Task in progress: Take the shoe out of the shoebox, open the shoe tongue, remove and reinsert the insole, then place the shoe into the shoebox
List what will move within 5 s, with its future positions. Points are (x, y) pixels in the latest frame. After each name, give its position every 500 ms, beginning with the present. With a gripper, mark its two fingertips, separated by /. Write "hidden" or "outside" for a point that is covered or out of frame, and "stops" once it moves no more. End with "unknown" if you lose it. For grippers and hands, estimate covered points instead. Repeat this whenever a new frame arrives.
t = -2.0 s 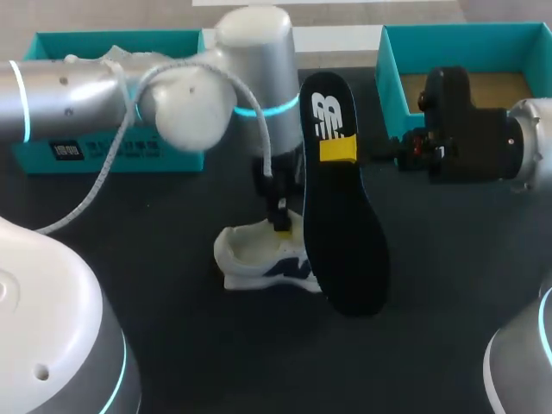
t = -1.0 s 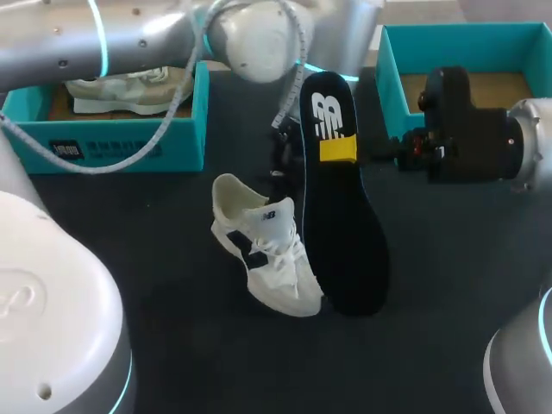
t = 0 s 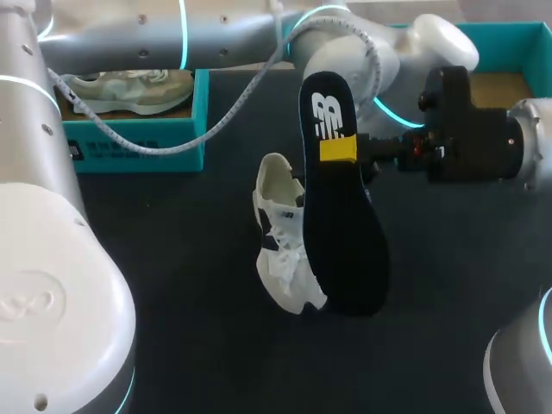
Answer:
white sneaker with dark logo: (288, 237) (292, 247) stops
black and blue insole: (341, 203) (341, 203) (341, 203) (349, 187) (357, 171) (373, 150) (374, 142) (378, 135) (371, 116) (362, 111) (345, 111)
robot's left gripper: (298, 224)/(296, 223) (302, 233)/(300, 233) (315, 227)/(292, 224) (333, 170)/(289, 174) (325, 131)/(276, 138) (300, 116)/(250, 128) (290, 112)/(245, 129) (285, 92)/(246, 116) (279, 70)/(258, 107) (276, 74)/(266, 113) (278, 86)/(271, 125)
robot's right gripper: (319, 157)/(319, 157) (319, 157)/(319, 157) (319, 157)/(319, 157) (319, 157)/(319, 157) (338, 128)/(338, 128) (374, 101)/(374, 102) (367, 94)/(367, 95) (372, 91)/(372, 92) (370, 68)/(370, 69) (361, 65)/(361, 67) (350, 74)/(350, 76)

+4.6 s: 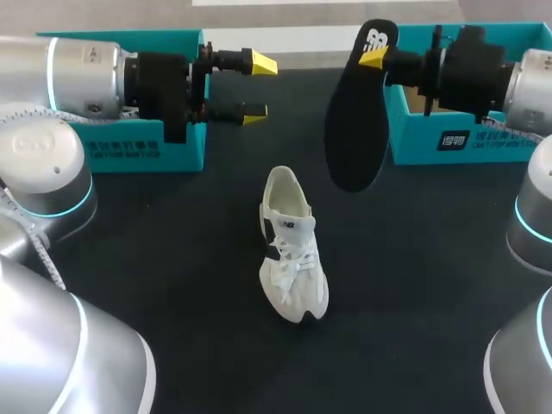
black and blue insole: (360, 110) (341, 112) (323, 113) (304, 114) (304, 116) (298, 118) (276, 127) (266, 130) (266, 130) (275, 135) (270, 127)
robot's left gripper: (276, 75)/(267, 114) (278, 89)/(271, 128) (287, 108)/(282, 139) (303, 114)/(301, 130) (302, 119)/(302, 122) (298, 121)/(298, 124) (271, 130)/(271, 133) (265, 130)/(265, 132) (265, 129)/(265, 132) (274, 129)/(274, 133) (268, 128)/(268, 132)
robot's right gripper: (360, 65)/(360, 66) (345, 76)/(345, 77) (312, 73)/(312, 75) (291, 77)/(292, 78) (288, 81)/(289, 82) (297, 77)/(300, 99) (335, 84)/(337, 125) (357, 90)/(358, 131) (380, 89)/(377, 128) stops

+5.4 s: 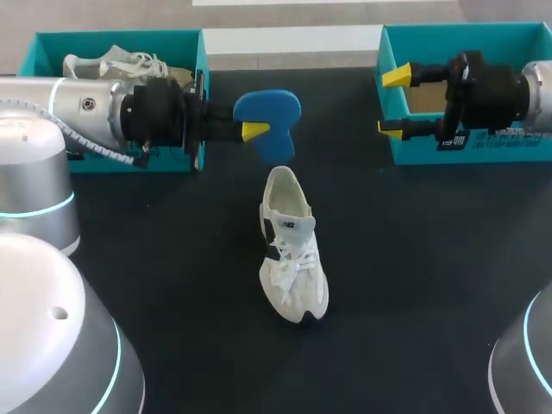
black and blue insole: (270, 122) (281, 110) (285, 120) (286, 137) (287, 156) (292, 156) stops
robot's left gripper: (269, 124)/(269, 128) (280, 113)/(279, 116) (284, 118)/(284, 119) (285, 128)/(285, 128) (287, 140)/(287, 139) (292, 136)/(292, 134) stops
robot's right gripper: (381, 88)/(378, 128) (381, 88)/(378, 128) (381, 88)/(378, 128) (381, 88)/(378, 128) (381, 88)/(378, 128) (365, 96)/(372, 131) (332, 102)/(360, 131) (323, 100)/(362, 124) (298, 102)/(348, 113) (287, 107)/(343, 112) (275, 109)/(332, 109)

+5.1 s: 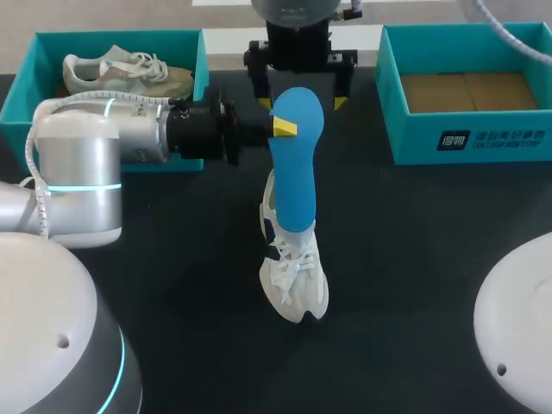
robot's right gripper: (274, 110)/(331, 109) (272, 109)/(329, 108) (273, 110)/(330, 108) (271, 110)/(329, 109) (273, 114)/(329, 112) (291, 108)/(343, 111) (296, 95)/(343, 103) (323, 111)/(358, 128) (331, 106)/(358, 127) (340, 109)/(359, 132) (344, 107)/(357, 131)

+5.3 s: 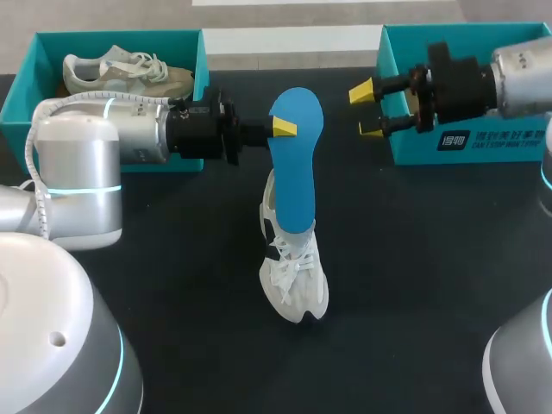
black and blue insole: (295, 156) (295, 156) (295, 136) (293, 112) (285, 97) (283, 96) (282, 97) (281, 101) (280, 111) (278, 122) (276, 121)
robot's left gripper: (295, 136)/(295, 134) (295, 136)/(295, 134) (295, 122)/(295, 120) (293, 105)/(292, 104) (285, 102)/(285, 103) (286, 103)/(286, 105) (280, 105)/(280, 108) (279, 107)/(279, 110) (281, 110)/(281, 114) (274, 122)/(274, 125) (275, 127)/(274, 129)

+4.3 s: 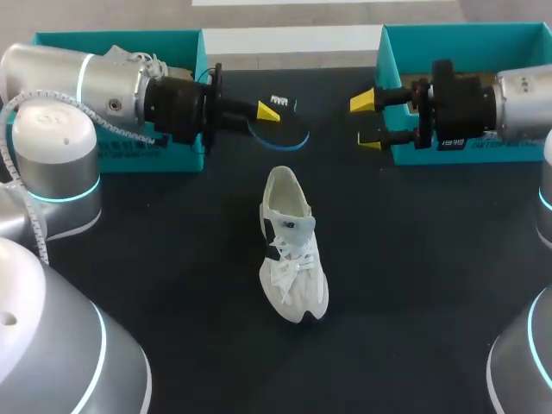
black and blue insole: (279, 123) (277, 120) (281, 122) (291, 123) (303, 122) (307, 121) (308, 117) (305, 110) (302, 102) (296, 105) (288, 114)
robot's left gripper: (278, 124)/(278, 127) (275, 123)/(275, 125) (278, 131)/(278, 133) (290, 130)/(290, 132) (303, 129)/(303, 131) (306, 130)/(306, 132) (281, 117)/(274, 149) (256, 122)/(246, 168) (256, 124)/(246, 170) (240, 151)/(232, 197) (239, 174)/(236, 217)
robot's right gripper: (350, 112)/(357, 141) (350, 112)/(357, 141) (339, 116)/(345, 145) (312, 134)/(315, 149) (300, 141)/(301, 145) (300, 144)/(300, 145) (305, 139)/(305, 140) (299, 134)/(299, 134) (296, 129)/(296, 130) (285, 144)/(286, 143) (281, 153)/(281, 153)

